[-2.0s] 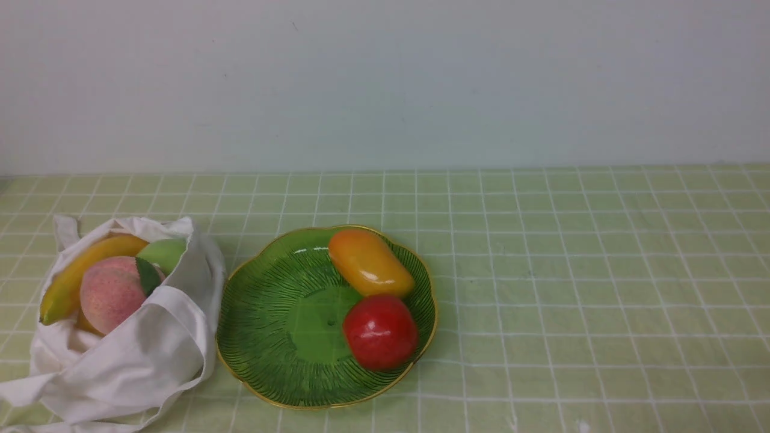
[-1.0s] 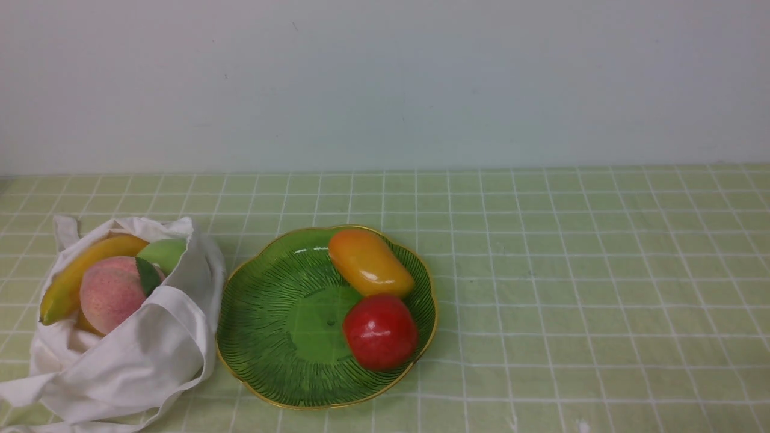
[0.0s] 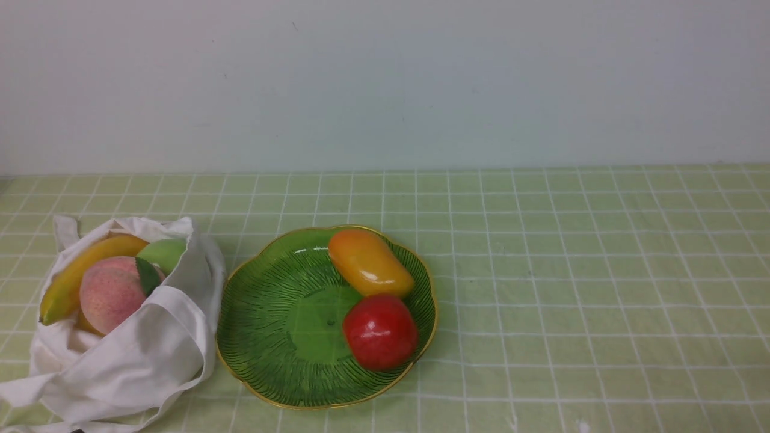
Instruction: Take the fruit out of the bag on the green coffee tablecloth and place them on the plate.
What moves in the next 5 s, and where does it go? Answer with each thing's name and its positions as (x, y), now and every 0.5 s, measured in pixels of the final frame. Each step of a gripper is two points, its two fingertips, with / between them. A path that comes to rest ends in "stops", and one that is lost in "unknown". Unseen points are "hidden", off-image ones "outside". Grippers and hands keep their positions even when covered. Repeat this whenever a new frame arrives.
pink peach: (119, 296) (119, 296) (119, 296) (119, 296) (119, 296) (119, 297) (119, 304) (122, 307) (108, 278) (167, 208) (247, 273)
robot's left gripper: outside (96, 418)/(96, 418) (19, 362)/(35, 356) (44, 290)/(124, 260) (78, 272)/(149, 249) (78, 269)/(140, 249) (91, 292)/(151, 273) (96, 287)/(144, 272) (67, 250)/(117, 233) (133, 171)/(182, 156) (288, 241)/(331, 238)

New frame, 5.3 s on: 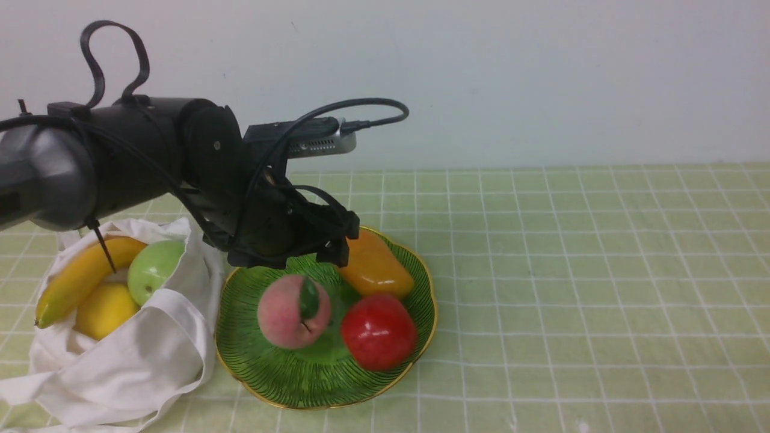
pink peach: (295, 312) (283, 326) (315, 309) stops
robot's left gripper: (290, 260)/(342, 258) (258, 198)/(304, 200) (63, 256)/(63, 256) (112, 323)/(112, 323) (137, 378)/(137, 378) (55, 426)/(55, 426) outside stops

